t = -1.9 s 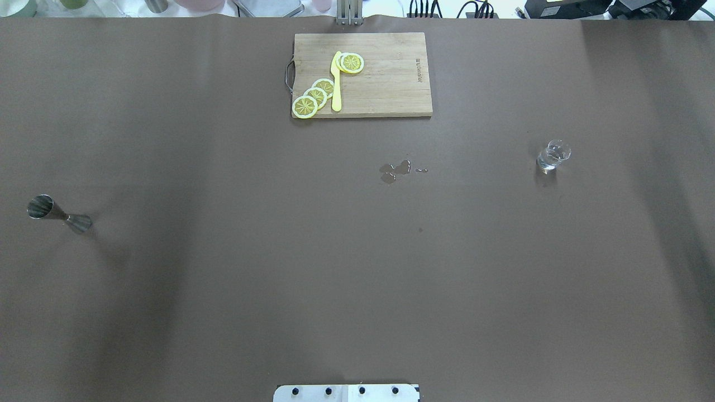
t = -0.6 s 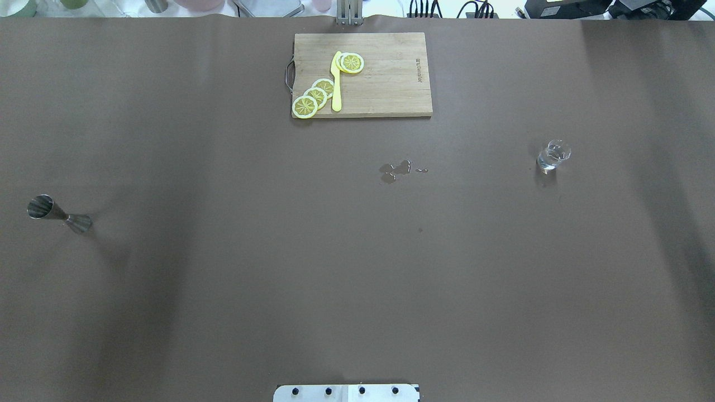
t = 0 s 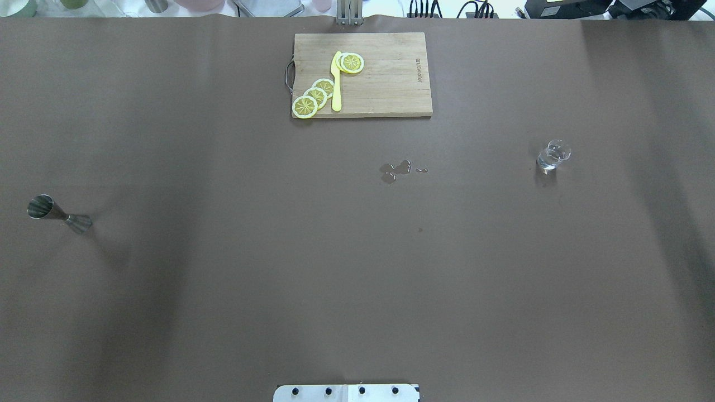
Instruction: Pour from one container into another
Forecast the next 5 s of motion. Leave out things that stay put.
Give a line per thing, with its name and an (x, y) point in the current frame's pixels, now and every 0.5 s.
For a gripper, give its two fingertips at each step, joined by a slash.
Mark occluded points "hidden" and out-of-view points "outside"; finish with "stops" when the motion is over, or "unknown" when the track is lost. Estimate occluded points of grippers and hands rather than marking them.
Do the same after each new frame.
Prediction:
robot's right gripper: outside outside outside outside outside outside outside outside (713, 106)/outside (664, 90)/(704, 82) (614, 103)/(644, 90)

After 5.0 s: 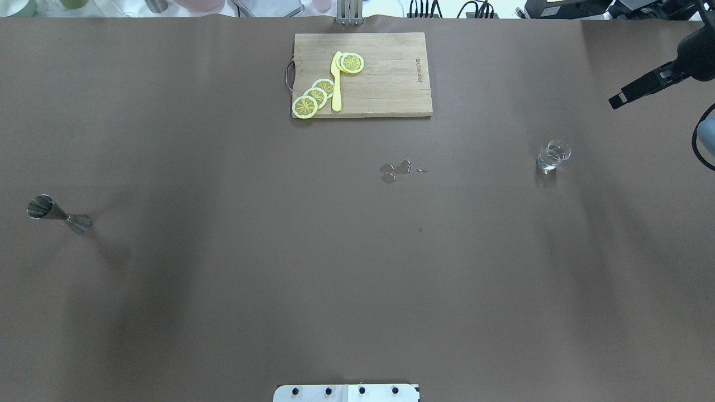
robot's left gripper: outside outside outside outside outside outside outside outside outside/(6, 207) (12, 211)/(46, 225) (12, 217)/(47, 231)
robot's right gripper: (615, 103)/(645, 90) (621, 106)/(644, 90) (621, 128)/(638, 105) (616, 155)/(627, 128) (622, 168)/(627, 136) (602, 180)/(604, 143) (595, 191)/(596, 154) (602, 184)/(603, 147) (589, 169)/(590, 133) (574, 167)/(574, 131) (565, 167)/(564, 131)

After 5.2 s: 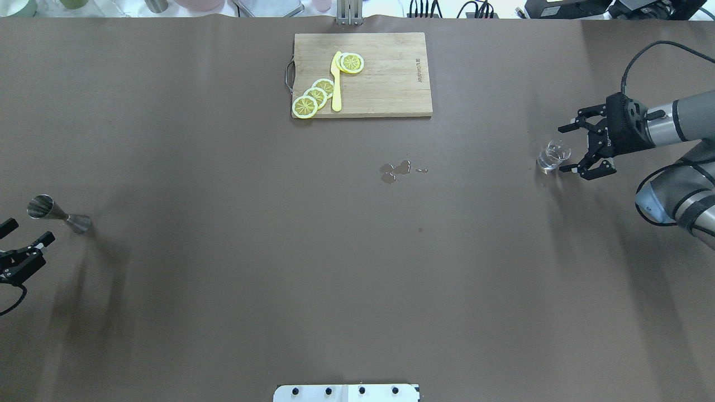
steel double-cone jigger: (59, 214) (59, 214) (59, 214) (59, 214) (59, 214) (58, 214) (57, 213) (57, 213) (56, 212) (67, 205) (93, 191)
small clear glass cup: (553, 156) (553, 156) (553, 156) (553, 156) (553, 156) (553, 156) (553, 157) (556, 156) (567, 148) (577, 140) (579, 136)
robot's left gripper: (18, 222)/(52, 234) (25, 224)/(60, 233) (31, 223)/(67, 227) (43, 223)/(73, 224) (46, 219)/(75, 220) (46, 212)/(72, 213) (47, 208)/(72, 208) (54, 208)/(76, 207) (60, 208)/(70, 207) (65, 204)/(75, 204) (92, 189)/(103, 190)
robot's right gripper: (561, 168)/(560, 132) (552, 173)/(550, 139) (554, 176)/(552, 142) (555, 176)/(553, 145) (555, 176)/(553, 146) (552, 175)/(550, 145) (549, 175)/(547, 147) (549, 172)/(547, 150) (558, 163)/(557, 144) (571, 152)/(571, 133) (571, 150)/(571, 131)

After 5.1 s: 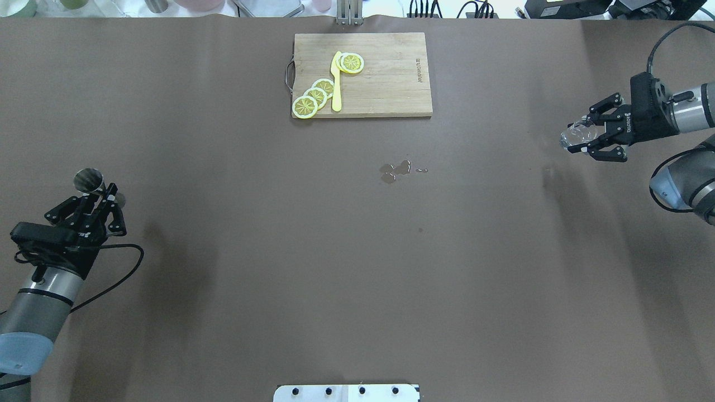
steel double-cone jigger: (98, 189) (137, 153) (171, 94) (216, 57) (255, 49) (295, 40) (318, 56) (338, 79) (357, 103) (369, 121) (379, 137)
small clear glass cup: (580, 135) (571, 108) (560, 59) (536, 32) (517, 50) (497, 67) (489, 72) (485, 73) (480, 73) (472, 83) (462, 95)
robot's left gripper: (103, 184)/(113, 185) (142, 147)/(153, 149) (174, 88)/(185, 92) (214, 52)/(224, 56) (251, 35)/(261, 40) (285, 40)/(294, 46) (323, 62)/(332, 68) (346, 92)/(354, 98) (352, 107)/(360, 113) (375, 130)/(383, 136) (389, 148)/(397, 154)
robot's right gripper: (569, 149)/(569, 129) (560, 125)/(560, 105) (553, 68)/(555, 46) (520, 43)/(522, 19) (493, 60)/(494, 34) (483, 89)/(483, 63) (477, 91)/(478, 65) (476, 95)/(476, 68) (471, 95)/(471, 69) (466, 98)/(466, 71) (456, 107)/(456, 80)

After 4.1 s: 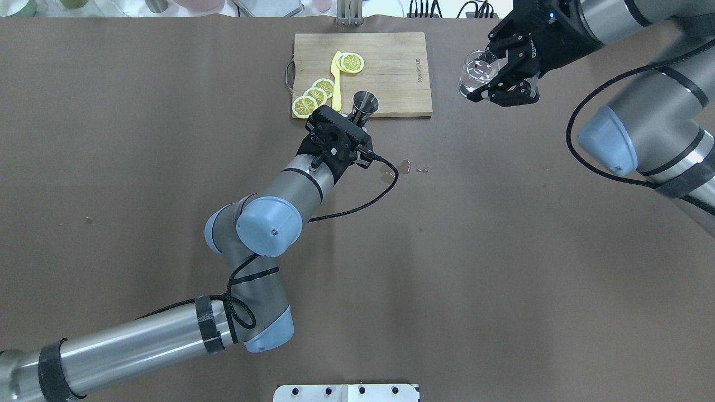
steel double-cone jigger: (362, 109) (372, 125) (382, 141) (389, 154) (384, 158) (379, 162) (380, 166) (387, 162) stops
small clear glass cup: (479, 74) (470, 86) (460, 98) (451, 110) (447, 120) (443, 130) (442, 134) (443, 134) (441, 133) (438, 133) (433, 133)
robot's left gripper: (357, 112)/(366, 118) (380, 134)/(388, 141) (390, 152)/(398, 158) (384, 158)/(392, 164) (387, 157)/(395, 164) (376, 163)/(385, 169) (377, 169)/(385, 176) (385, 165)/(393, 172) stops
robot's right gripper: (470, 96)/(470, 70) (464, 98)/(463, 72) (454, 112)/(453, 85) (444, 134)/(443, 108) (445, 143)/(441, 117) (441, 151)/(436, 125) (441, 153)/(435, 127) (441, 153)/(436, 128) (439, 152)/(434, 127) (436, 152)/(431, 126) (431, 153)/(426, 128)

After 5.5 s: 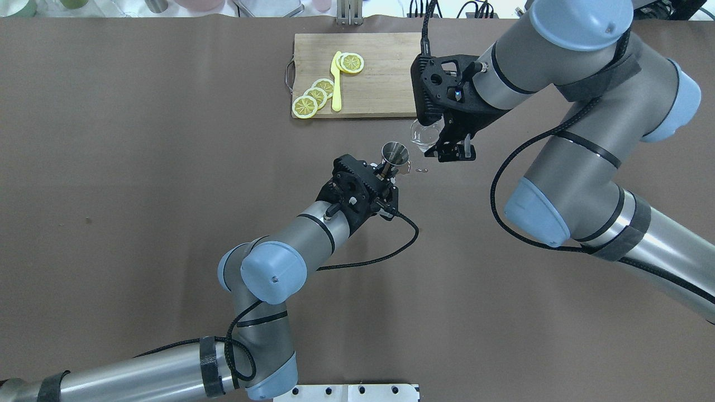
small clear glass cup: (428, 133) (425, 126) (418, 129) (415, 134) (416, 134) (415, 129) (420, 126) (415, 129) (407, 137) (407, 147) (411, 150)
robot's right gripper: (429, 153)/(425, 127) (428, 146)/(424, 120) (429, 149)/(425, 123) (427, 155)/(422, 130) (433, 150)/(425, 125) (428, 143)/(419, 119) (442, 137)/(431, 114) (431, 138)/(419, 115) (428, 146)/(417, 123) (430, 153)/(418, 130) (426, 164)/(414, 141)

